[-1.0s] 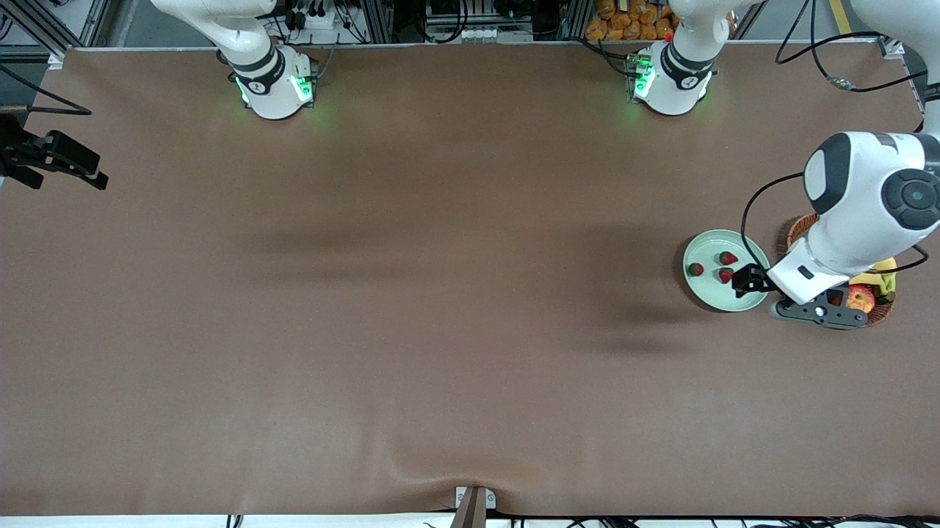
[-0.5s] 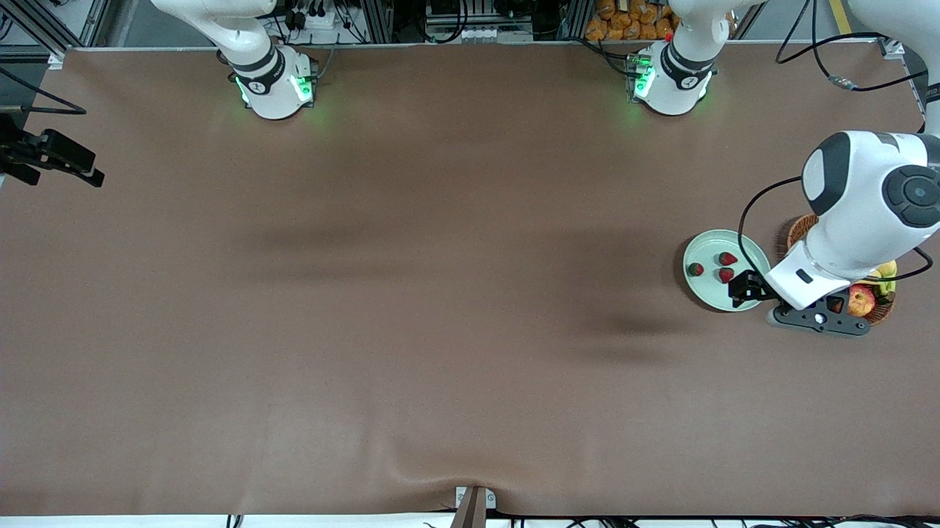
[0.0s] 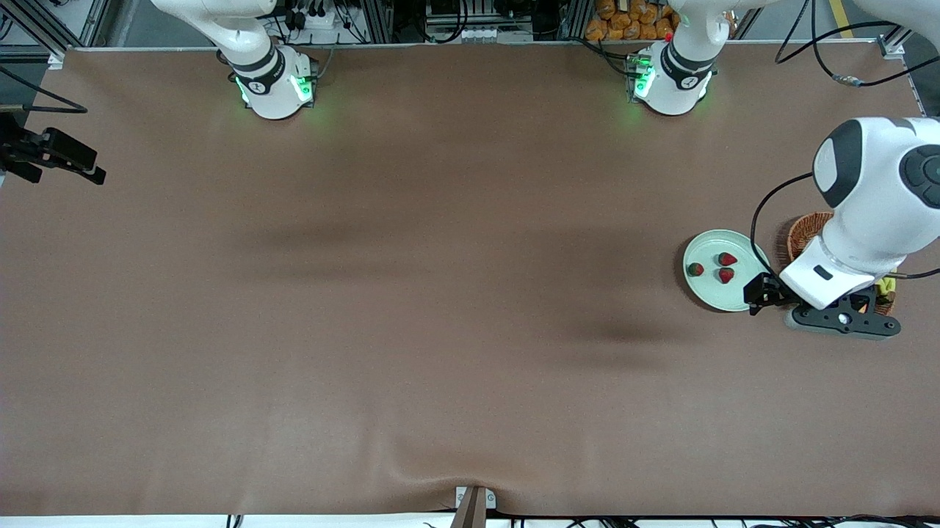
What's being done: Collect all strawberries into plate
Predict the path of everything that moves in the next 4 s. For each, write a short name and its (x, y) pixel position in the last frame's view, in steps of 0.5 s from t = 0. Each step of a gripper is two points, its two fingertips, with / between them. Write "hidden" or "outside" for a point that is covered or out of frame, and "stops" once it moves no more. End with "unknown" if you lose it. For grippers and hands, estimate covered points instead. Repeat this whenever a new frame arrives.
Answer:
robot's left gripper: (754, 310)/(811, 317) (771, 279)/(832, 284) (800, 218)/(867, 220) (791, 223)/(857, 225) (805, 224)/(866, 224) stops

